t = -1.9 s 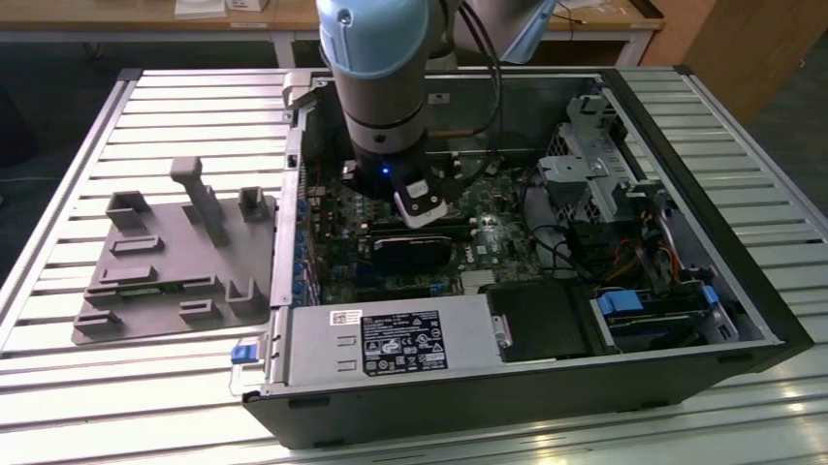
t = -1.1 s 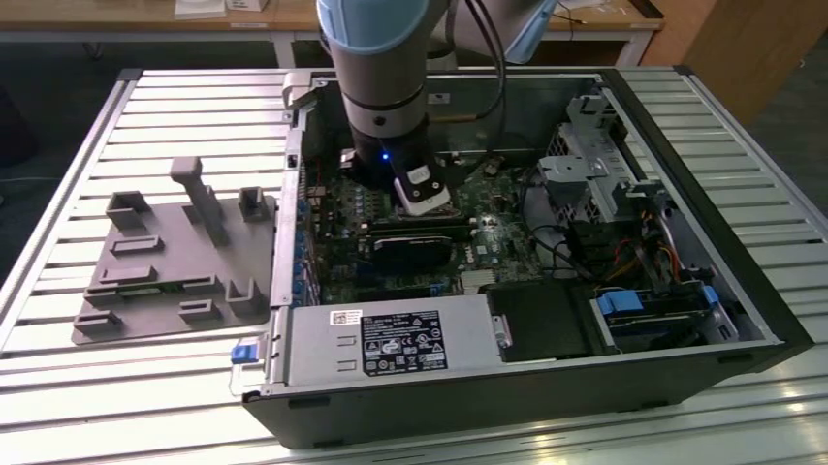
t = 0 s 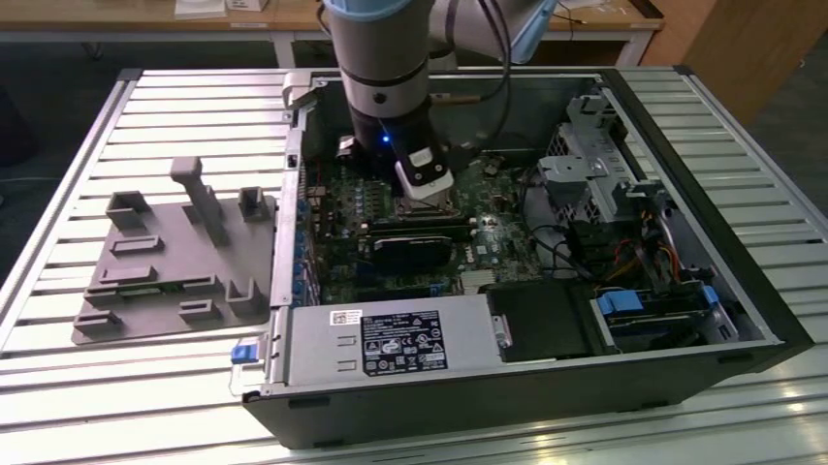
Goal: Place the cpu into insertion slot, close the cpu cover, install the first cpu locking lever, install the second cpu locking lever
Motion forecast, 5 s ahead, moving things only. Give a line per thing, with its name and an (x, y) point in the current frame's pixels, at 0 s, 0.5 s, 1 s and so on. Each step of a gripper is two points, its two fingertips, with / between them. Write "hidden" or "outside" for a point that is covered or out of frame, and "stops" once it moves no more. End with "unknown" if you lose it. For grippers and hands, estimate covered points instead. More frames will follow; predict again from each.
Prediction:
metal cpu locking lever: (410, 195) (412, 196) (414, 197) (417, 199) (419, 200) (421, 202) (422, 204) (422, 207) (422, 210) stops
gripper: (401, 197)/(400, 197) (402, 201)/(402, 201) (407, 201)/(407, 201) (414, 201)/(413, 201) (421, 201)/(421, 201) (426, 201)/(425, 201) (426, 204)/(425, 204) (425, 208)/(425, 208) (424, 211)/(424, 211) (420, 212)/(420, 212) (415, 212)/(414, 212)

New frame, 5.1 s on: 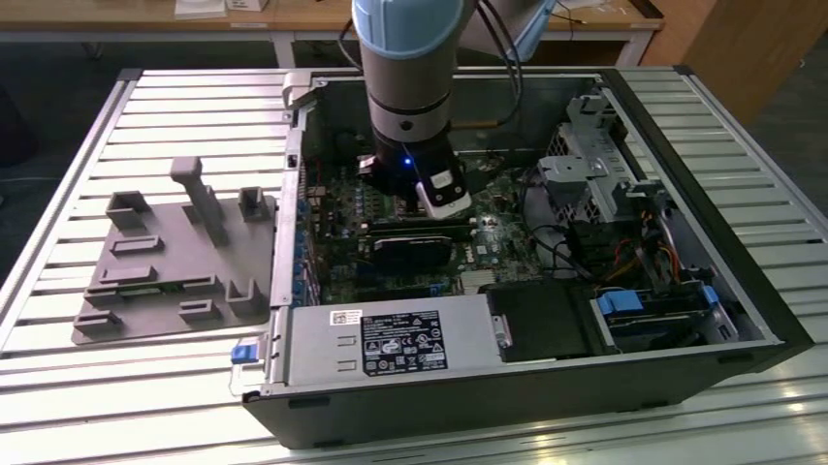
gripper: (414, 212)/(413, 212) (412, 212)/(412, 212) (410, 214)/(410, 214) (409, 218)/(408, 218) (406, 221)/(406, 221) (402, 222)/(401, 222) (398, 221)/(398, 221) stops

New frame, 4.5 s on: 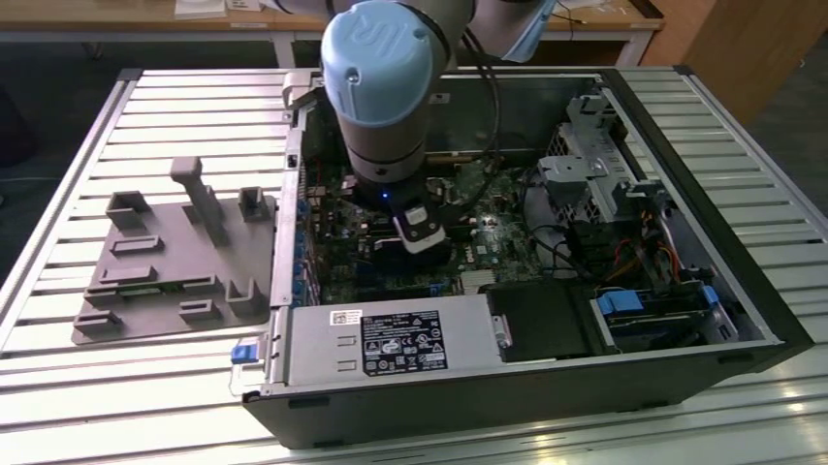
gripper: (397, 222)/(397, 222) (394, 222)/(393, 222) (394, 220)/(393, 220) (394, 214)/(394, 214) (395, 216)/(394, 216) (402, 216)/(402, 216) (412, 215)/(412, 215) (420, 214)/(420, 214) (426, 212)/(425, 212) stops

